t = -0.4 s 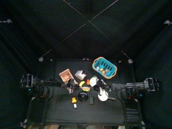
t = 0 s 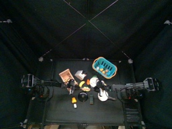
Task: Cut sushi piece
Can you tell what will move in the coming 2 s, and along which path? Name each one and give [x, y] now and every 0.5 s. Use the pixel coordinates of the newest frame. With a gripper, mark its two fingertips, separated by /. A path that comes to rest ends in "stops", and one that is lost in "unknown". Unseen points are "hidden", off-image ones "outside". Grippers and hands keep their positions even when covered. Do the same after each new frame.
wooden toy knife: [85, 89] [89, 95] stops
robot's left gripper: [82, 89]/[81, 90] [86, 96]/[85, 97] [87, 97]/[87, 99] stops
robot's right gripper: [93, 91]/[93, 89] [96, 96]/[96, 94] stops

